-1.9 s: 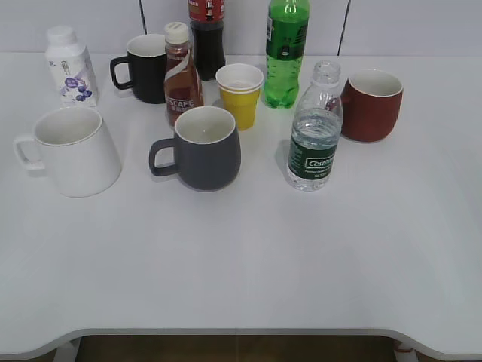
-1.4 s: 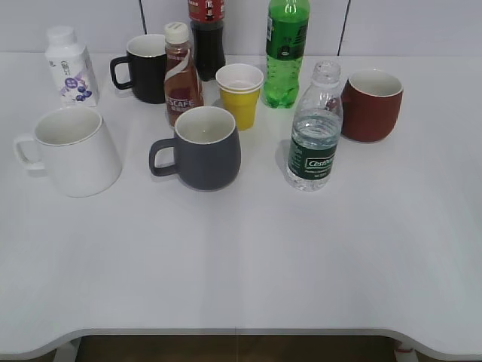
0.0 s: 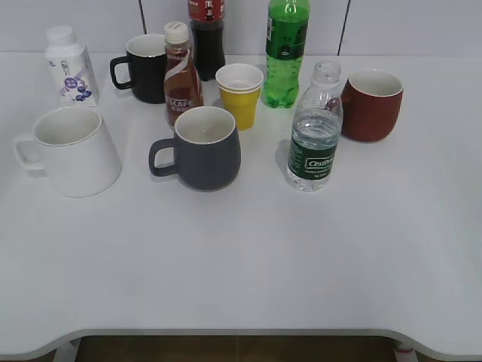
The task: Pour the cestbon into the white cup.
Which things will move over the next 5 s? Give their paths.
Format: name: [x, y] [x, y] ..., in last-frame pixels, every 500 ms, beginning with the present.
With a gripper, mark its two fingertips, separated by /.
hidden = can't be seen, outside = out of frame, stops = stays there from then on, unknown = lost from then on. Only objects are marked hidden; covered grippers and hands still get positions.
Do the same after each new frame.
white mug: [73, 152] [73, 152] [73, 152] [72, 153] [66, 150] [51, 110] [43, 99] [53, 110] [103, 152] [168, 182] [171, 188]
clear Cestbon water bottle: [315, 130] [315, 130] [315, 130] [315, 130] [315, 130] [315, 130] [315, 130] [316, 130] [305, 132] [265, 70] [265, 86]
robot's left gripper: outside outside/[2, 143] outside/[19, 152] [13, 143]/[36, 146] [25, 128]/[28, 128] [6, 73]/[9, 74] outside [5, 66]/[8, 67] [70, 106]/[73, 108] [137, 125]/[139, 127] [140, 133]/[143, 135]
robot's right gripper: outside outside outside outside outside outside [376, 129]/[417, 117] [311, 163]/[351, 151] [281, 155]/[304, 140] [258, 107]/[276, 70] [270, 112]/[270, 68]

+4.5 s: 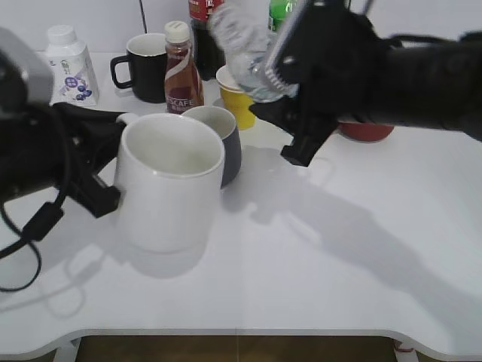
white mug: [168, 182] [171, 188] [170, 192] [170, 192] [170, 192] [170, 193] [170, 195] [169, 196] [170, 197] [170, 198] [137, 173]
clear Cestbon water bottle: [265, 69] [265, 86] [270, 82] [271, 83] [272, 84] [271, 81] [269, 77] [268, 75] [268, 75] [261, 73] [299, 85]
robot's left gripper: [135, 125]/[138, 127] [140, 133]/[143, 135] [139, 137]/[141, 139] [139, 137]/[141, 139] [139, 137]/[141, 139] [138, 138]/[141, 140] [138, 139]/[140, 141] [137, 141]/[140, 143] [137, 141]/[140, 144] [137, 144]/[139, 146] [124, 95]/[127, 97]
robot's right gripper: [259, 108]/[278, 71] [268, 112]/[270, 68] [275, 102]/[270, 59] [277, 100]/[268, 57] [277, 98]/[267, 56] [275, 83]/[263, 39] [276, 80]/[262, 38] [275, 80]/[261, 38] [275, 80]/[261, 37] [265, 83]/[254, 38] [248, 55]/[279, 31]

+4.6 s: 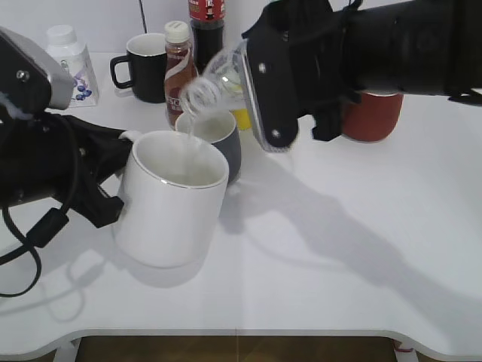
white mug: [170, 198] [132, 169] [94, 140] [77, 133] [84, 146] stops
clear Cestbon water bottle: [260, 72] [304, 87] [348, 101] [371, 110] [369, 110] [366, 121] [357, 135] [349, 137] [344, 139] stops
robot's left gripper: [137, 144]/[139, 146] [112, 83]/[115, 84] [17, 47]/[20, 48] [43, 123]/[46, 124] [43, 137]/[50, 138] [29, 151]/[43, 154] [4, 145]/[21, 148] outside outside stops
robot's right gripper: [261, 84]/[252, 38] [262, 52]/[295, 33] [340, 114]/[371, 110] [339, 134]/[370, 127] [339, 133]/[370, 127] [341, 136]/[372, 130] [319, 153]/[356, 142] [359, 66]/[415, 42] outside outside outside

